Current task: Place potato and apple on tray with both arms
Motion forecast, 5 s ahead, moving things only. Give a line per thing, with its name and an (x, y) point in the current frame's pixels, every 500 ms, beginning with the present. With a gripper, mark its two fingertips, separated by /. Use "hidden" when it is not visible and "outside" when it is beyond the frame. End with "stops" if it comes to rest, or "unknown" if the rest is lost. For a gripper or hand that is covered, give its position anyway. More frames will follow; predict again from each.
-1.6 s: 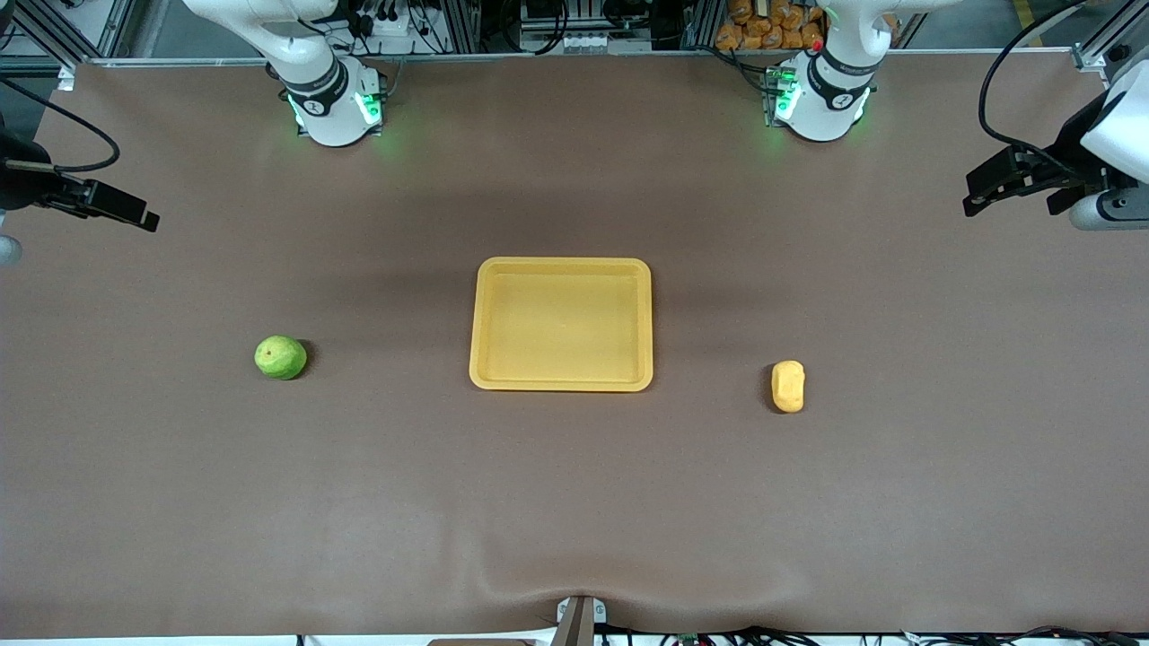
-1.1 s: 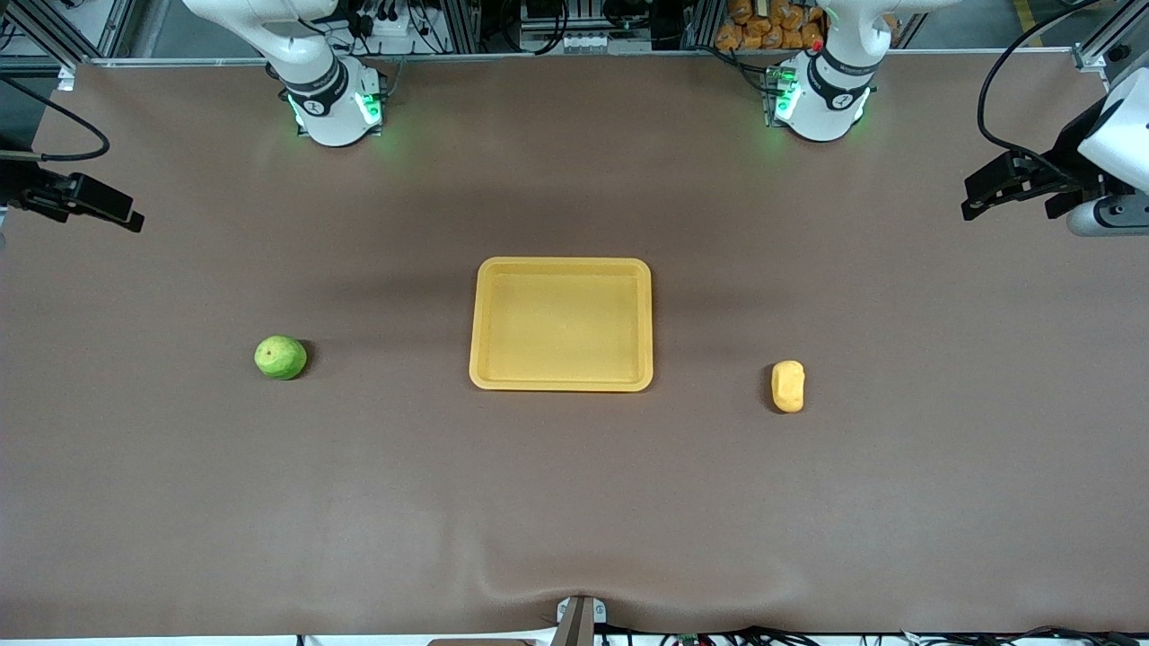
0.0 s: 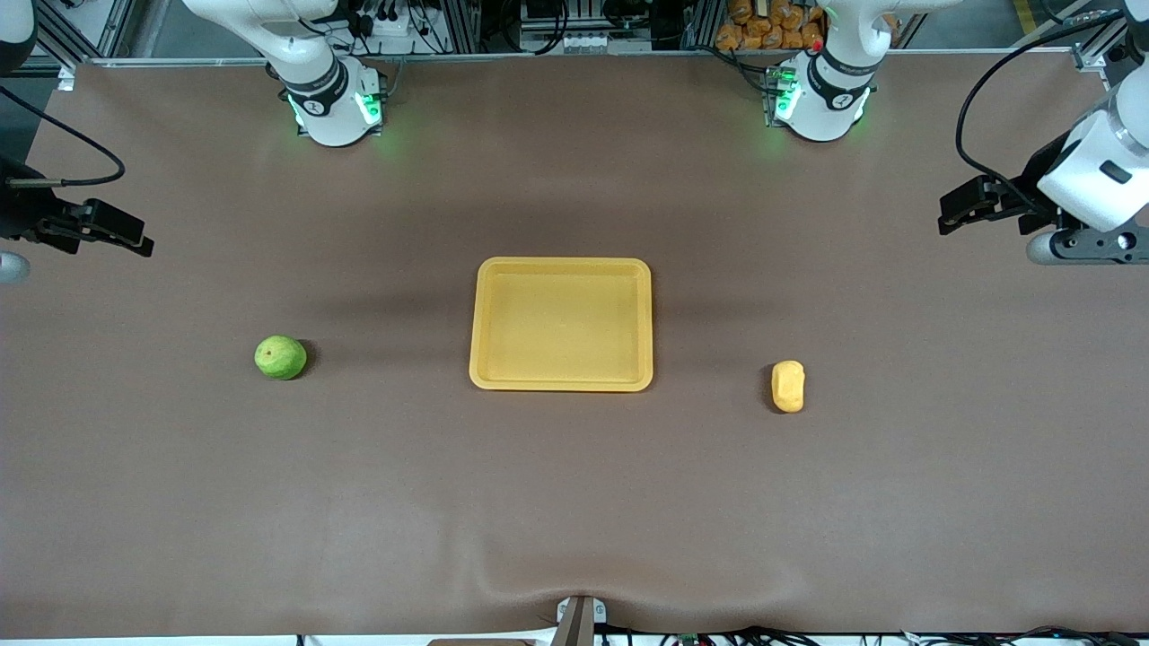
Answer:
green apple: (280, 357) (280, 357) (280, 357) (280, 357) (280, 357) (280, 357) (280, 357) (281, 357) (298, 354) (367, 341) (437, 328)
robot's left gripper: (949, 234)/(1025, 232) (936, 252)/(1011, 251) (881, 302)/(948, 305) (841, 334)/(902, 336) (815, 355)/(871, 358) (792, 378)/(844, 382) (782, 390)/(832, 395) (775, 395)/(824, 396) (770, 396)/(812, 397) (778, 395)/(803, 395) (772, 395)/(799, 394)
robot's right gripper: (79, 246)/(148, 249) (92, 253)/(158, 255) (100, 262)/(161, 264) (111, 268)/(170, 268) (132, 299)/(189, 291) (174, 344)/(229, 324) (213, 362)/(261, 335) (245, 368)/(287, 338) (263, 368)/(297, 342) (304, 351)/(333, 321) (401, 338)/(424, 301)

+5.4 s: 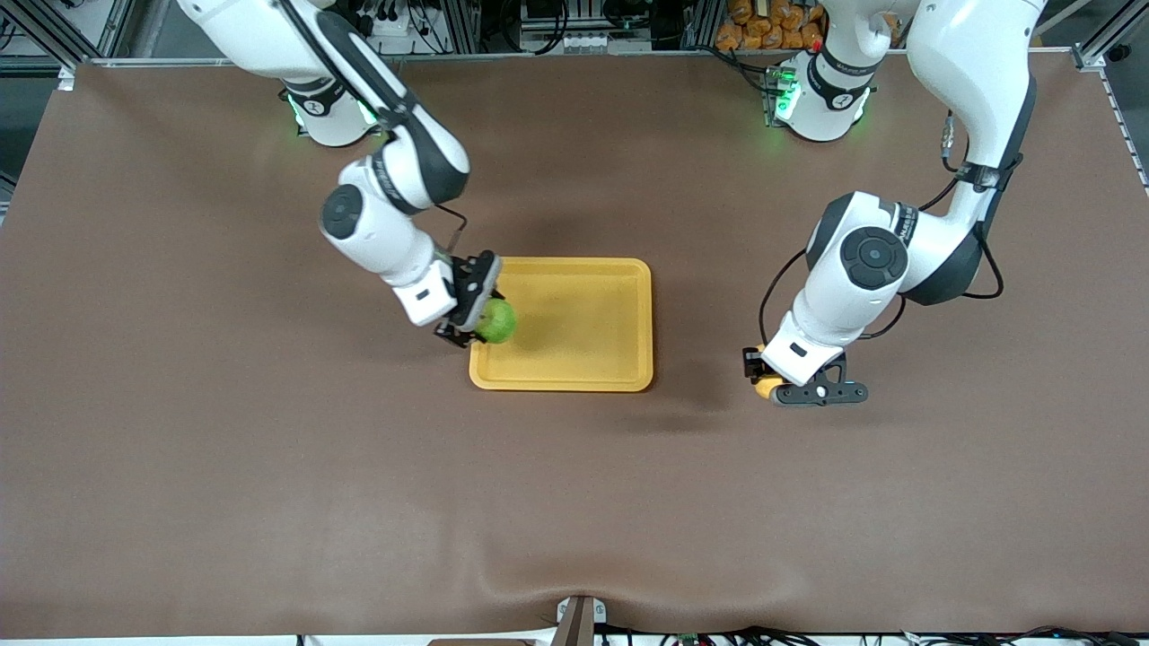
yellow potato: (770, 375) (728, 366) (680, 352) hidden hidden hidden hidden (625, 341) stops
robot's left gripper: (758, 383)/(786, 382) (716, 375)/(744, 373) (667, 360)/(694, 357) (630, 348)/(656, 345) (621, 351)/(646, 347) (617, 349)/(642, 346) (605, 355)/(651, 349) (675, 385)/(730, 374) (832, 371)/(896, 353) (896, 330)/(968, 312) (943, 282)/(1021, 275)
robot's right gripper: (482, 339)/(499, 301) (493, 345)/(511, 302) (424, 357)/(446, 310) (340, 364)/(367, 316) (263, 332)/(303, 287) (103, 308)/(165, 270) (62, 258)/(129, 245) (35, 223)/(103, 227) (39, 209)/(105, 220) (18, 206)/(88, 218) (17, 206)/(89, 217)

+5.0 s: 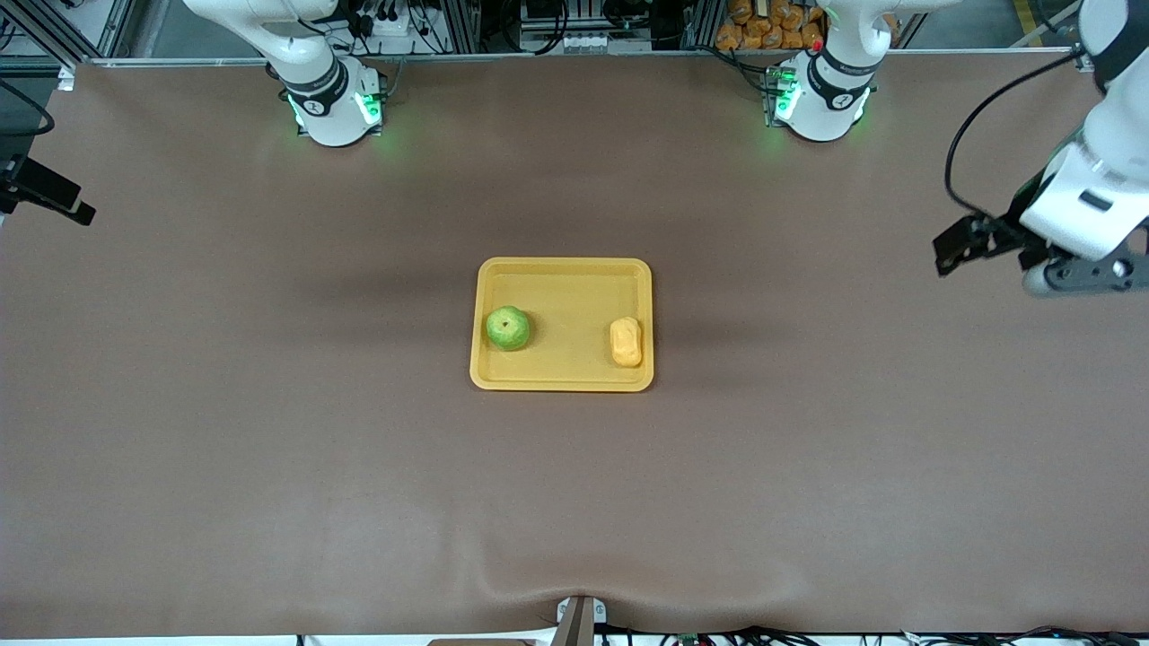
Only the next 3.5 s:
robot's left gripper: (948, 274)/(1026, 267) (983, 202)/(1060, 198) (971, 195)/(1049, 195) stops
robot's right gripper: (17, 206)/(89, 218) (6, 231)/(78, 242) (5, 241)/(78, 253) stops

